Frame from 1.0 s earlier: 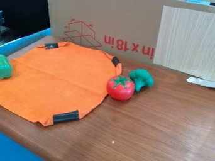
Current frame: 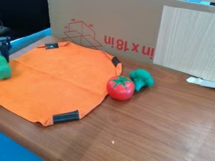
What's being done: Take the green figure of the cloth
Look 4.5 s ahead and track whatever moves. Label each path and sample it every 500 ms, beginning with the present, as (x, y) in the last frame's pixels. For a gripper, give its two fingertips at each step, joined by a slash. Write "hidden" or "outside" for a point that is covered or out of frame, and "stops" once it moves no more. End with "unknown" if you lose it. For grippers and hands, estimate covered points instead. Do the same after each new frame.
green toy bell pepper: (2, 68) (2, 69) (1, 69) (1, 68) (9, 75) (25, 86) (55, 95) (91, 107) (110, 121) (117, 122)
black robot gripper: (0, 67)/(7, 63) (0, 66)/(4, 64) outside (0, 67)/(3, 66) (4, 75)/(10, 73) (19, 84)/(27, 83) (47, 91)/(56, 90) (79, 101)/(88, 100) (96, 113)/(105, 112) (93, 117)/(107, 111)

